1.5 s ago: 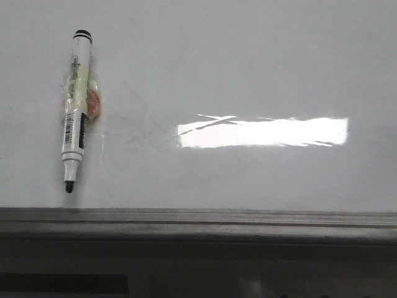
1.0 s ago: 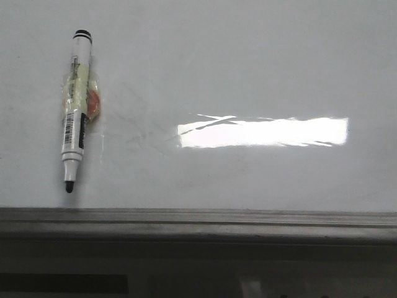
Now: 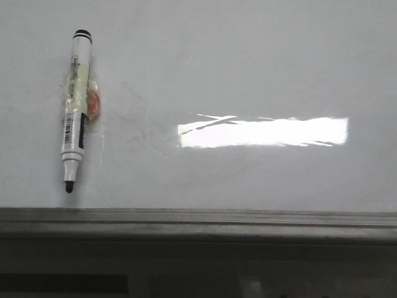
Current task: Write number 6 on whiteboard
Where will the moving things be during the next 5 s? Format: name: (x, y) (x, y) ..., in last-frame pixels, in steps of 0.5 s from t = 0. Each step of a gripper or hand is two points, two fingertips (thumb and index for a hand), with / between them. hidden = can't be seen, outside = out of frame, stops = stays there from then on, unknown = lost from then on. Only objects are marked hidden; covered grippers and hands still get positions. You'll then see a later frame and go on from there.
white marker with taped red magnet: (76, 109) (76, 109) (76, 109) (76, 109) (76, 109) (76, 109) (78, 108) (89, 104) (110, 99) (119, 89) (127, 71)
left gripper: outside outside outside outside outside outside (68, 111)/(53, 113) (114, 136)/(99, 134) (108, 142)/(101, 135) (114, 139)/(104, 126) (122, 129)/(108, 105)
right gripper: outside outside outside outside outside outside outside outside outside (300, 101)/(339, 105) (154, 10)/(219, 14)

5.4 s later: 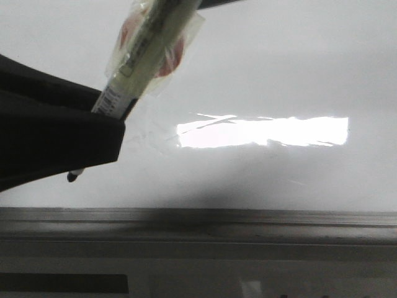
white marker with taped red magnet: (128, 72) (132, 74) (175, 79) (203, 32) (171, 18) (141, 38) (112, 59) (78, 82) (61, 77) (56, 72) (49, 96)
left gripper: (120, 140)/(104, 112) (127, 132)/(110, 96) outside outside outside outside outside (48, 97)/(34, 69) (69, 116)/(52, 98) (70, 126)/(53, 107) (63, 141)/(50, 132)
right gripper: (163, 0)/(200, 2) (154, 1)/(198, 4) (181, 16)/(225, 25) outside outside outside outside (78, 6)/(126, 14) (65, 3)/(114, 11) (71, 0)/(110, 2) (120, 5)/(142, 5)

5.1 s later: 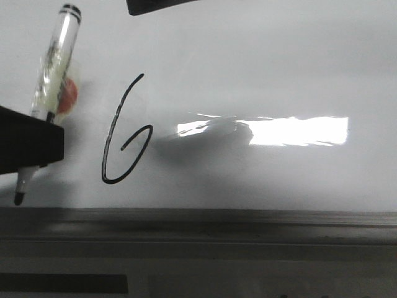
white marker with taped red magnet: (48, 101) (52, 119) (48, 116) (45, 90) (11, 44) (7, 47) hidden hidden hidden hidden hidden
left gripper: (62, 143)/(50, 137) (69, 153)/(57, 147) (81, 129)/(62, 134) (50, 70)/(34, 76) outside outside outside outside outside outside outside

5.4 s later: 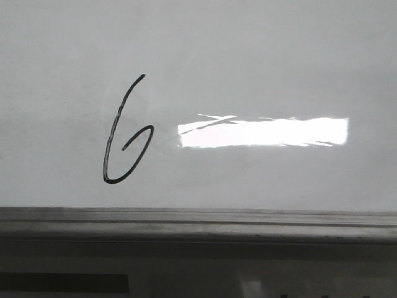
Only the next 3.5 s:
black whiteboard eraser: hidden hidden (108, 81) (155, 129) (123, 118) hidden hidden hidden
human hand: outside outside (159, 87)/(94, 61) (211, 125)/(140, 111) (178, 106)/(104, 100) outside outside outside

